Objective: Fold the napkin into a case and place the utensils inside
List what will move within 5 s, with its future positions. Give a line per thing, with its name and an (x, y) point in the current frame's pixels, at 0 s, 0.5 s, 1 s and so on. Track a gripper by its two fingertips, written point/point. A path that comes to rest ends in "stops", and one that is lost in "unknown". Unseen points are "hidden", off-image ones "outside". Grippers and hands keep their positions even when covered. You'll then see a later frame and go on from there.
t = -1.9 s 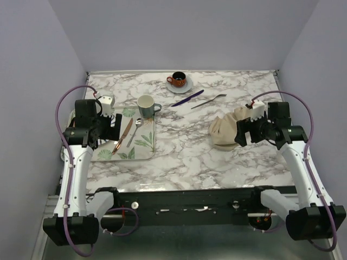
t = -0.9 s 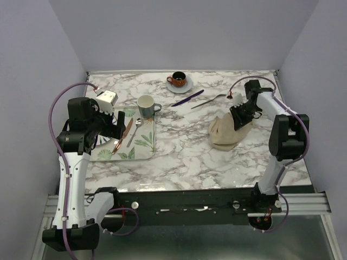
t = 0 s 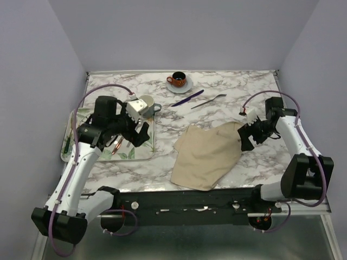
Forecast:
beige cloth napkin: (208, 155) (208, 155) (208, 155) (208, 155) (207, 141) (213, 128) (198, 152) (195, 157) stops
robot's left gripper: (137, 124)/(149, 137) (167, 149)/(173, 159) (181, 131)/(188, 140) (186, 127)/(193, 134) (193, 120)/(193, 120) (177, 164)/(177, 164) (164, 153)/(164, 164) (163, 140)/(166, 149) stops
robot's right gripper: (242, 149)/(253, 140) (234, 133)/(243, 128) (235, 122)/(244, 119) (238, 129)/(242, 128) (240, 125)/(240, 125) (252, 138)/(252, 138) (247, 140)/(255, 137) (240, 124)/(247, 123) (240, 122)/(248, 120) (238, 124)/(246, 122) (231, 126)/(237, 123)

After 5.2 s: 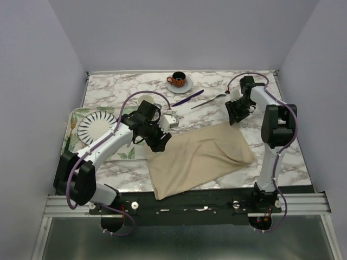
beige cloth napkin: (195, 157) (195, 157) (196, 157) (196, 158) (196, 158) (196, 158) (196, 158) (196, 158) (199, 145) (208, 123) (218, 121)
robot's left gripper: (160, 142)/(164, 150) (159, 141)/(164, 149) (152, 140)/(159, 146) (147, 140)/(155, 145) (140, 139)/(149, 141) (141, 144)/(149, 143) (146, 144)/(151, 142) (150, 144)/(152, 143) (149, 133)/(149, 133) (158, 95)/(158, 95) (149, 89)/(149, 89)
robot's right gripper: (230, 124)/(236, 122) (228, 122)/(232, 120) (234, 127)/(234, 127) (235, 130)/(235, 130) (234, 130)/(234, 130) (234, 130)/(234, 130) (233, 130)/(233, 130) (233, 130)/(233, 130) (238, 129)/(238, 129) (266, 96)/(266, 96) (299, 89)/(299, 89)

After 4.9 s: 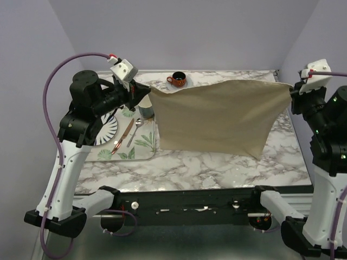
beige cloth napkin: (217, 118) (222, 136) (220, 148) (215, 147) (216, 143) (216, 143) (218, 142) (217, 148) stops
robot's left gripper: (151, 89)/(151, 89) (142, 96)/(142, 96) (154, 103)/(154, 103) (167, 99)/(167, 99) (171, 97)/(171, 97) (173, 100)/(173, 100) (172, 94)/(172, 94) (168, 98)/(168, 98) (165, 129)/(165, 129) (170, 141)/(170, 141) (170, 122)/(170, 122)
robot's right gripper: (293, 87)/(293, 87) (321, 103)/(321, 103) (298, 100)/(298, 100) (267, 99)/(267, 99) (257, 98)/(257, 98) (255, 99)/(255, 99) (262, 94)/(262, 94) (269, 96)/(269, 96) (261, 134)/(261, 134) (259, 143)/(259, 143) (260, 128)/(260, 128)

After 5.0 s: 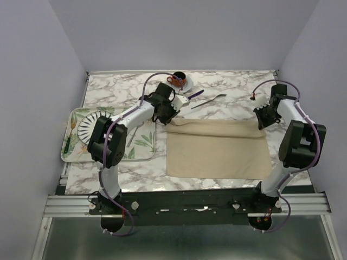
robot's left gripper: (170, 122)/(170, 122) (169, 136)/(169, 136) (171, 152)/(171, 152) (172, 147)/(172, 147) (172, 158)/(172, 158) (170, 144)/(170, 144) (168, 146)/(168, 146) (168, 154)/(168, 154) (166, 157)/(167, 159) (163, 162)/(164, 167) (166, 162)/(167, 168)
robot's right gripper: (260, 128)/(260, 128) (264, 137)/(264, 137) (261, 149)/(261, 149) (266, 143)/(266, 143) (263, 153)/(263, 153) (264, 146)/(264, 146) (264, 156)/(264, 156) (262, 159)/(262, 159) (263, 158)/(264, 157) (262, 168)/(266, 162) (262, 165)/(267, 160)

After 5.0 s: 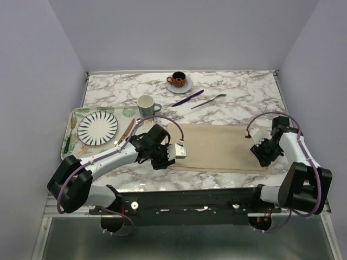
robot's left gripper: (166, 162)/(167, 168) (166, 159)/(166, 166) (165, 156)/(166, 164) (165, 157)/(166, 164) (164, 155)/(165, 162) (166, 158)/(166, 163) (171, 164)/(170, 169) (171, 167)/(171, 167) (176, 160)/(176, 160) (173, 168)/(173, 168) (176, 164)/(176, 164)
robot's right gripper: (262, 165)/(267, 160) (262, 166)/(269, 164) (261, 167)/(269, 166) (263, 169)/(266, 169) (268, 165)/(268, 165) (270, 166)/(270, 166) (270, 166)/(270, 166) (270, 166)/(270, 166) (274, 160)/(274, 160) (273, 168)/(273, 168) (277, 159)/(277, 159)

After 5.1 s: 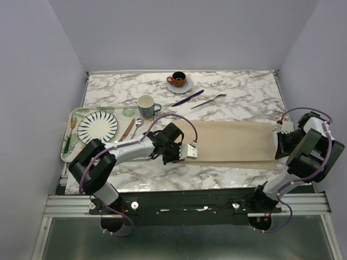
robot's left gripper: (176, 162)/(176, 162) (177, 157)/(177, 157) (173, 157)/(173, 164) (177, 99)/(187, 116) (199, 116)/(210, 124) (211, 130)/(220, 130) (210, 129)/(218, 126) (211, 124)/(219, 121) (205, 129)/(214, 124) (205, 129)/(213, 125) (203, 130)/(211, 126)
robot's right gripper: (277, 158)/(277, 158) (278, 163)/(278, 163) (273, 164)/(284, 163) (278, 109)/(294, 102) (237, 122)/(241, 124) (224, 123)/(229, 129) (223, 121)/(228, 129) (222, 116)/(227, 125) (222, 119)/(227, 130) (223, 117)/(227, 128) (240, 118)/(243, 130)

